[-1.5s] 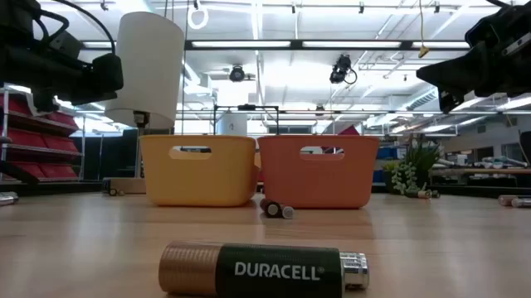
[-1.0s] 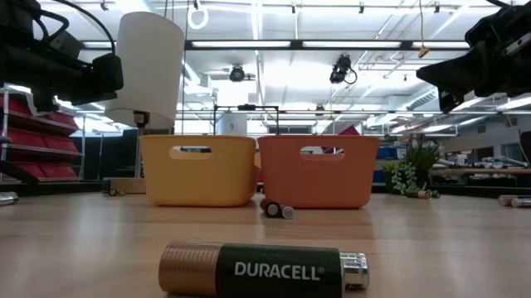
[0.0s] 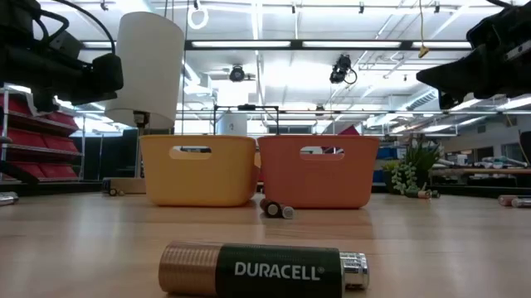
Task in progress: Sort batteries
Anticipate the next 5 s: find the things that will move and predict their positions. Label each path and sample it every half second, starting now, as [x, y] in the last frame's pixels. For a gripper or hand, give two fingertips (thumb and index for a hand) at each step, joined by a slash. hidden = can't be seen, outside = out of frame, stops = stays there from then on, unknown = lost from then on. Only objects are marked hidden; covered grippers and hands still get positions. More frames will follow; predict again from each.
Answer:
robot's left gripper: [116, 95]/[118, 95] [124, 88]/[125, 87] [124, 83]/[125, 82] [133, 92]/[134, 91] [134, 94]/[135, 93] [139, 116]/[140, 115] [123, 142]/[134, 138] [131, 158]/[139, 159] [120, 183]/[124, 189] [119, 166]/[130, 175] [96, 175]/[119, 180]
robot's right gripper: [419, 77]/[419, 77] [406, 77]/[406, 77] [408, 62]/[408, 62] [406, 78]/[406, 78] [402, 94]/[402, 94] [398, 95]/[397, 101] [395, 104]/[397, 116] [393, 93]/[393, 103] [391, 102]/[393, 112] [389, 114]/[393, 122] [390, 118]/[393, 125]

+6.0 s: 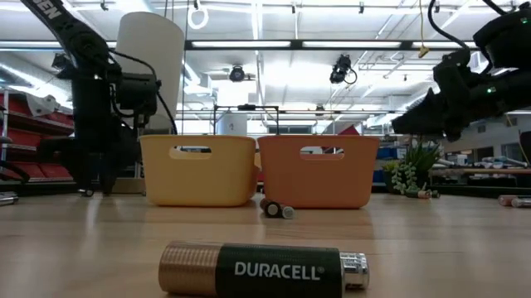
black and copper battery: [86, 192] [80, 192] [78, 193] [80, 193] [78, 193] [76, 193] [95, 187] [114, 181] [126, 172] hidden hidden
robot's left gripper: [86, 191]/[105, 194] [92, 176]/[102, 176] [94, 174]/[93, 176] [72, 173]/[92, 176] [67, 185]/[92, 187] [59, 199]/[85, 200] [72, 197]/[82, 197] [99, 188]/[105, 188] [159, 152]/[163, 151] [199, 134]/[200, 133] [210, 143]/[210, 143]
robot's right gripper: [392, 126]/[395, 131] [396, 135]/[398, 139] [392, 126]/[395, 131] [393, 128]/[395, 133] [392, 122]/[393, 127] [401, 137]/[400, 142] [406, 149]/[405, 152] [409, 155]/[408, 157] [405, 153]/[406, 157] [402, 151]/[406, 155] [401, 149]/[406, 155]

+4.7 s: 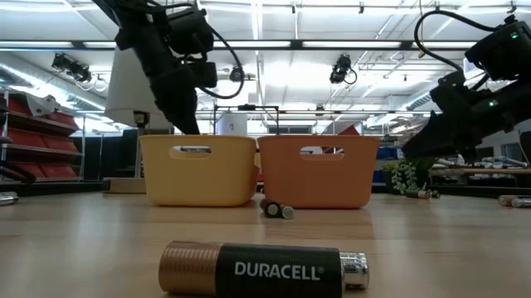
human hand: outside outside outside outside outside outside outside outside [514, 154]/[506, 124] [484, 189]/[477, 151] [479, 227]/[476, 182]
robot's left gripper: [200, 144]/[199, 143] [215, 144]/[213, 144] [231, 123]/[231, 127] [242, 117]/[243, 119] [243, 127]/[245, 128] [251, 114]/[253, 115] [244, 133]/[247, 133] [247, 129]/[251, 129] [248, 128]/[252, 128] [254, 128]/[258, 127] [254, 149]/[259, 148]
robot's right gripper: [402, 151]/[406, 156] [397, 138]/[402, 144] [387, 108]/[389, 118] [380, 90]/[381, 98] [336, 86]/[339, 88] [289, 127]/[292, 128] [284, 166]/[284, 166] [278, 177]/[278, 176] [280, 181]/[279, 180] [279, 192]/[278, 190] [276, 191]/[275, 190]

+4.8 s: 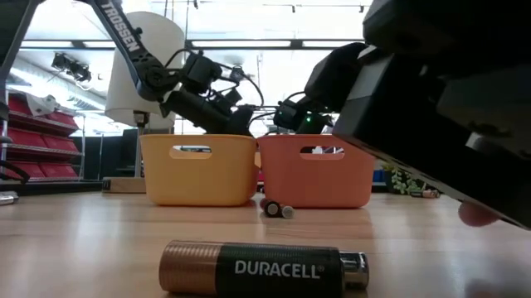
human hand: [467, 215]/[465, 174] [498, 244]/[494, 195] outside outside outside outside outside outside outside outside outside
robot's left gripper: [254, 146]/[258, 146] [256, 143]/[261, 142] [255, 143]/[260, 142] [228, 160]/[234, 159] [244, 173]/[249, 172] [231, 189]/[237, 190] [231, 191]/[232, 191] [243, 184]/[244, 184] [270, 156]/[271, 156] [290, 146]/[291, 146] [307, 130]/[307, 129]
robot's right gripper: [276, 191]/[275, 189] [276, 191]/[275, 190] [281, 191]/[281, 191] [282, 185]/[282, 185] [290, 189]/[291, 190] [292, 189]/[292, 190] [293, 189]/[293, 190] [299, 179]/[299, 181] [309, 159]/[309, 160] [311, 154]/[312, 155] [298, 149]/[299, 149]

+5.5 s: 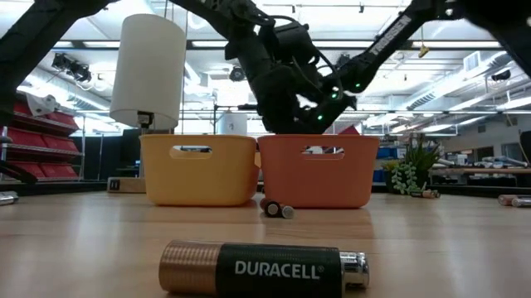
robot's left gripper: [295, 148]/[295, 147] [287, 151]/[287, 149] [282, 146]/[283, 145] [274, 134]/[275, 133] [254, 161]/[256, 160] [231, 129]/[234, 128] [219, 147]/[223, 146] [242, 123]/[245, 123] [249, 152]/[251, 152] [249, 168]/[252, 168] [247, 164]/[246, 165]
robot's right gripper: [281, 159]/[282, 159] [276, 183]/[277, 183] [276, 184]/[276, 184] [276, 187]/[276, 187] [279, 188]/[279, 189] [267, 184]/[268, 186] [261, 181]/[265, 183] [263, 159]/[265, 163] [300, 139]/[303, 143] [314, 147]/[318, 150] [322, 151]/[325, 154]

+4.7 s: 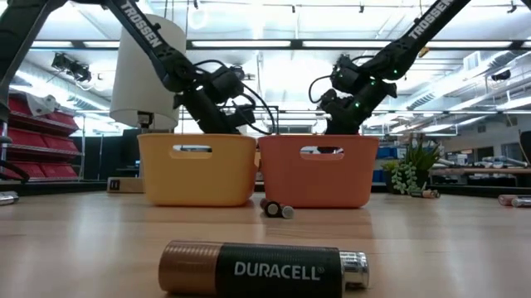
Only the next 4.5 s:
black and copper battery: hidden hidden [251, 191] [251, 191] [251, 191] [252, 191] [253, 191] hidden hidden [237, 124]
robot's left gripper: [247, 169]/[248, 171] [252, 159]/[251, 160] [257, 158]/[261, 156] [247, 181]/[252, 179] [246, 177]/[257, 173] [246, 191]/[264, 185] [239, 196]/[252, 193] [237, 195]/[241, 195] [255, 160]/[258, 160] [243, 127]/[244, 129]
robot's right gripper: [318, 149]/[321, 152] [322, 151]/[325, 154] [319, 149]/[323, 152] [324, 152]/[327, 155] [324, 153]/[327, 155] [326, 154]/[328, 156] [331, 159]/[333, 162] [331, 159]/[334, 162] [331, 160]/[334, 164] [331, 154]/[335, 161]

